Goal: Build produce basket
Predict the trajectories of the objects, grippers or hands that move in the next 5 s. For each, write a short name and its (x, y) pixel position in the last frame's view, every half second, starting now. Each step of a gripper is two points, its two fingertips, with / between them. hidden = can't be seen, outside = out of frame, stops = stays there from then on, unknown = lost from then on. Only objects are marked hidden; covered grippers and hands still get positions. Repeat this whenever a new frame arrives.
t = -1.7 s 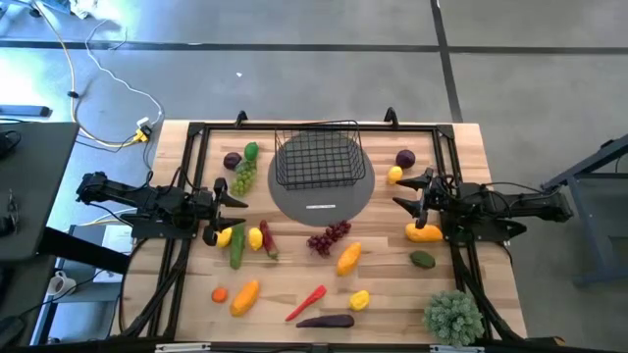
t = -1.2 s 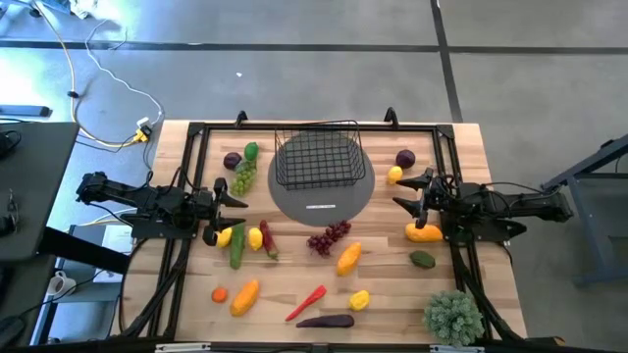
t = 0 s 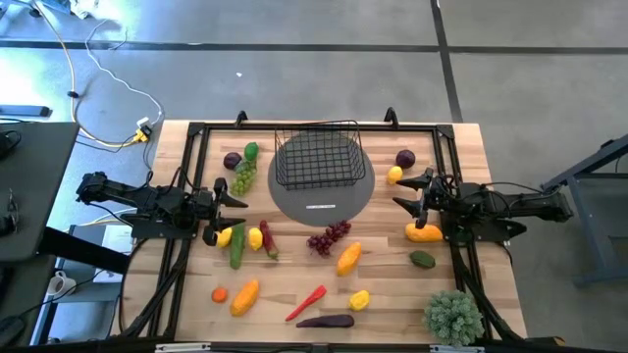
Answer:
robot's right gripper: (392, 197)/(395, 183) (392, 197)/(395, 183) (392, 197)/(395, 183) (393, 202)/(395, 184) (394, 201)/(400, 179) (385, 203)/(391, 178) (391, 211)/(398, 188) (409, 217)/(420, 196) (414, 230)/(422, 207) (415, 239)/(423, 215) (416, 240)/(424, 217)

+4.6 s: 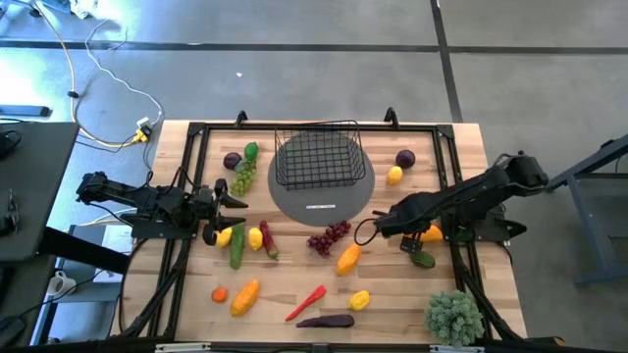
orange mango: (425, 232) (425, 232) (426, 231) (426, 231) (413, 227) (389, 195) (368, 166) (347, 137) (338, 140) (330, 147) (321, 152)
robot's left gripper: (248, 208)/(246, 219) (248, 208)/(246, 219) (248, 208)/(246, 219) (248, 208)/(246, 219) (248, 205)/(247, 215) (248, 197)/(247, 205) (247, 196)/(247, 204) (247, 195)/(247, 203) stops
robot's right gripper: (415, 240)/(423, 216) (415, 241)/(423, 218) (420, 239)/(426, 222) (422, 235)/(426, 225) (407, 231)/(413, 222) (371, 212)/(379, 203) (343, 183)/(350, 174) (333, 145)/(340, 135) (332, 148)/(338, 140) (331, 158)/(337, 149) (332, 157)/(340, 144)

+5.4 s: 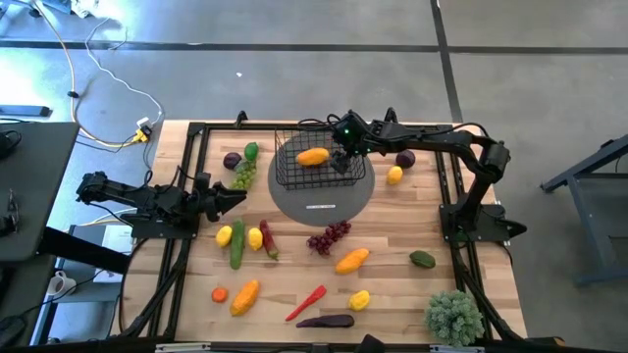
robot's left gripper: (247, 192)/(246, 197) (246, 189)/(246, 194) (242, 180)/(241, 183) (235, 176)/(235, 180) (237, 200)/(240, 203) (225, 225)/(233, 229) (220, 227)/(231, 232) (216, 228)/(228, 234) (215, 230)/(226, 237) stops

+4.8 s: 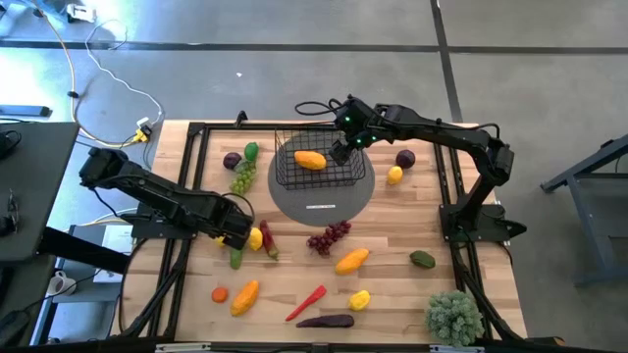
yellow lemon: (222, 235) (222, 235) (220, 228) (228, 203) (254, 164) (278, 144) (290, 147) (292, 157) (294, 161) (300, 171) (301, 173)
robot's left gripper: (215, 233)/(227, 239) (216, 233)/(226, 240) (221, 233)/(229, 238) (239, 205)/(247, 208) (250, 164)/(259, 168) (276, 140)/(283, 145) (288, 146)/(294, 154) (291, 153)/(294, 162) (290, 153)/(293, 166) (293, 146)/(297, 160) (285, 150)/(288, 165)
robot's right gripper: (334, 151)/(345, 140) (334, 151)/(345, 140) (335, 151)/(346, 140) (331, 148)/(342, 136) (335, 142)/(345, 130) (338, 131)/(349, 120) (338, 131)/(350, 122) (340, 143)/(353, 136) (344, 155)/(359, 147) (364, 154)/(380, 147) (361, 187)/(375, 177)

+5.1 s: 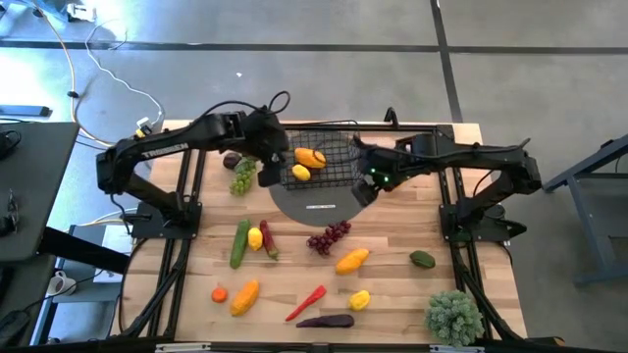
orange mango: (352, 261) (352, 261) (352, 261) (352, 261) (353, 260) (356, 259) (359, 257) (351, 238) (341, 215) (320, 175) (325, 132)
robot's left gripper: (283, 150)/(285, 166) (268, 157)/(271, 173) (263, 168)/(266, 183) (257, 177)/(261, 192) (245, 190)/(251, 205) (242, 191)/(248, 205) (242, 191)/(248, 205) (242, 188)/(248, 201) (242, 183)/(249, 196) (246, 178)/(254, 191) (249, 177)/(260, 186)
robot's right gripper: (361, 194)/(374, 183) (364, 226)/(368, 208) (359, 261)/(352, 241) (356, 269)/(348, 251) (355, 271)/(348, 254) (356, 271)/(349, 255) (360, 267)/(356, 257) (355, 249)/(353, 239) (343, 223)/(343, 213) (318, 181)/(321, 173) (322, 140)/(326, 132)

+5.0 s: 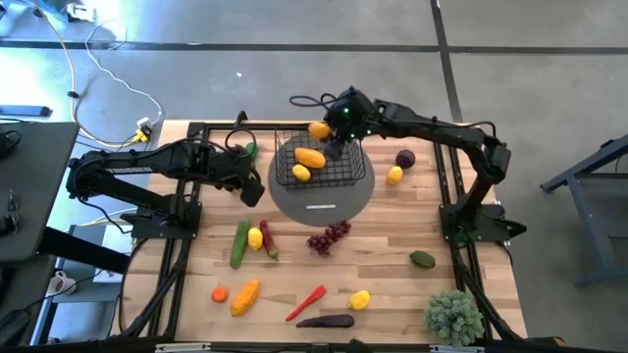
orange mango: (325, 132) (325, 142) (327, 149) (332, 151) stops
robot's left gripper: (249, 177)/(260, 186) (247, 178)/(259, 185) (248, 181)/(260, 188) (249, 182)/(262, 190) (243, 181)/(256, 188) (229, 169)/(244, 173) (231, 156)/(246, 159) (239, 143)/(252, 145) (240, 148)/(253, 150) (243, 149)/(255, 152) (245, 150)/(255, 152)
robot's right gripper: (322, 140)/(326, 132) (322, 148)/(326, 140) (325, 156)/(330, 149) (327, 157)/(333, 145) (324, 152)/(332, 139) (325, 138)/(334, 125) (329, 121)/(339, 108) stops

